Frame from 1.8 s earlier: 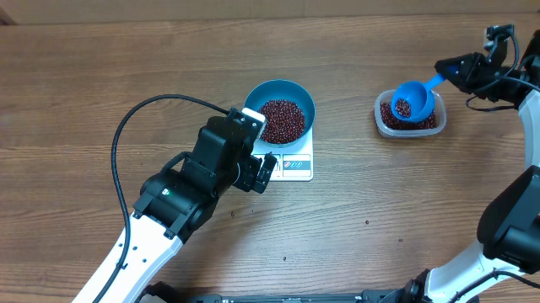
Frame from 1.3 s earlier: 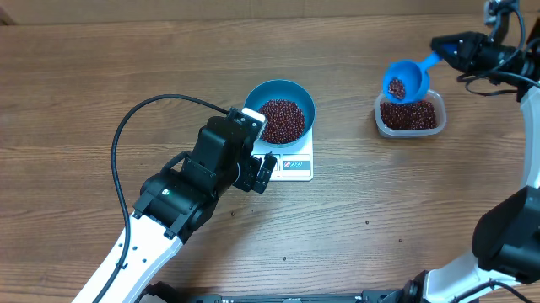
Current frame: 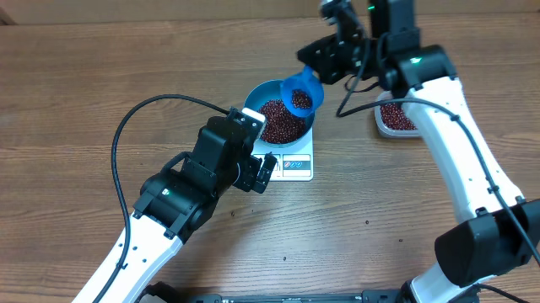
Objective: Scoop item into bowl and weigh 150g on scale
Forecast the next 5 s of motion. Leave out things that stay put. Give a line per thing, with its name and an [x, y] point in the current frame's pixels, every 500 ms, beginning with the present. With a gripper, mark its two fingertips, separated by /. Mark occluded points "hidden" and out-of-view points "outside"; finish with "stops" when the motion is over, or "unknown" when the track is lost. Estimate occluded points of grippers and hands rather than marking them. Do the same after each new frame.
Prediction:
blue plastic scoop: [302, 92] [294, 89] [291, 89] [287, 92] stops
robot's right gripper: [299, 55]/[299, 55] [285, 55]/[285, 55] [277, 59]/[277, 59] [272, 61]/[272, 61] [267, 64]/[267, 64] [268, 63]/[268, 63] [270, 62]/[270, 62] stops

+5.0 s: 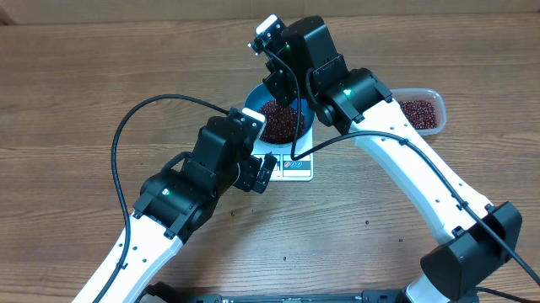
blue plastic scoop: [285, 90] [292, 96] [300, 91] [306, 88] [305, 90] [303, 91] [285, 101] [287, 106] [285, 113] [276, 123] [273, 122]
robot's right gripper: [273, 65]/[273, 65] [282, 60]/[282, 60] [298, 52]/[298, 52] [307, 48]/[307, 48] [307, 50]/[307, 50] [303, 50]/[303, 50] [277, 65]/[277, 65] [274, 73]/[274, 73] [272, 80]/[272, 80] [257, 96]/[257, 96] [254, 96]/[254, 96]

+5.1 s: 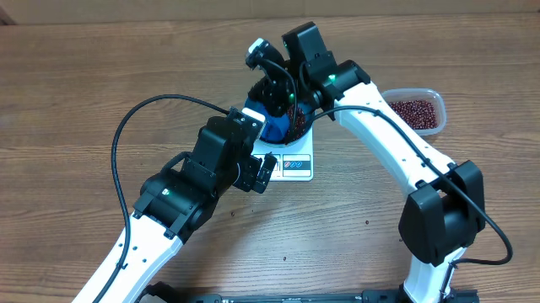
blue plastic scoop: [273, 121] [278, 109] [275, 106] [277, 105] [283, 103] [288, 105] [286, 109] [286, 114] [282, 109] [284, 114] [281, 120]
robot's right gripper: [254, 92]/[254, 92] [269, 74]/[269, 74] [269, 71]/[269, 71] [269, 69]/[269, 69] [274, 71]/[274, 71] [275, 74]/[275, 74] [270, 83]/[270, 83] [270, 93]/[270, 93] [267, 83]/[267, 83] [267, 94]/[267, 94] [262, 96]/[262, 96]

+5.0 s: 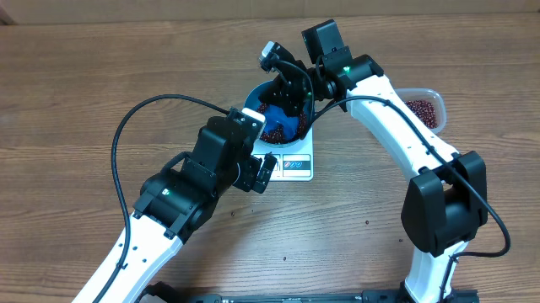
blue plastic scoop: [281, 120] [275, 116] [275, 110] [273, 105] [274, 103] [274, 100] [274, 95] [278, 91] stops
robot's right gripper: [262, 96]/[263, 96] [259, 90]/[259, 90] [267, 78]/[267, 78] [266, 73]/[266, 73] [266, 72]/[266, 72] [266, 69]/[266, 69] [267, 64]/[267, 64] stops

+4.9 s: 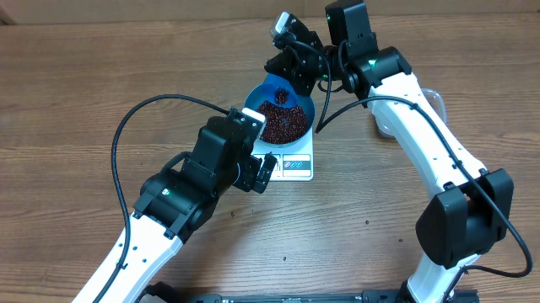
blue plastic scoop: [280, 90] [281, 91] [282, 88] [284, 91] [285, 90] [285, 90] [285, 90] [285, 90] [284, 92] [282, 93] [303, 73]
robot's right gripper: [269, 65]/[269, 65] [270, 67]/[270, 67] [271, 64]/[271, 64] [273, 66]/[273, 66] [272, 65]/[272, 65] [272, 65]/[272, 65] [272, 65]/[272, 65] [272, 65]/[272, 65] [273, 65]/[273, 65] [271, 62]/[271, 62] [311, 32]/[311, 32]

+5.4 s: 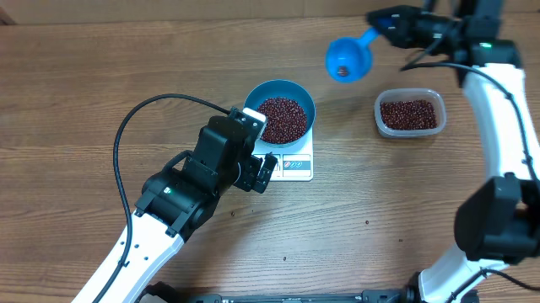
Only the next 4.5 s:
blue plastic scoop: [350, 57] [410, 70] [445, 77] [447, 78] [444, 82] [423, 87] [415, 94] [422, 98] [423, 98] [427, 96]
robot's right gripper: [377, 18]/[377, 18] [435, 32]/[435, 32] [450, 38]/[450, 38] [434, 36]/[434, 36] [444, 41]/[444, 41] [449, 53]/[449, 53] [442, 63]/[442, 63] [451, 68]/[452, 68] stops

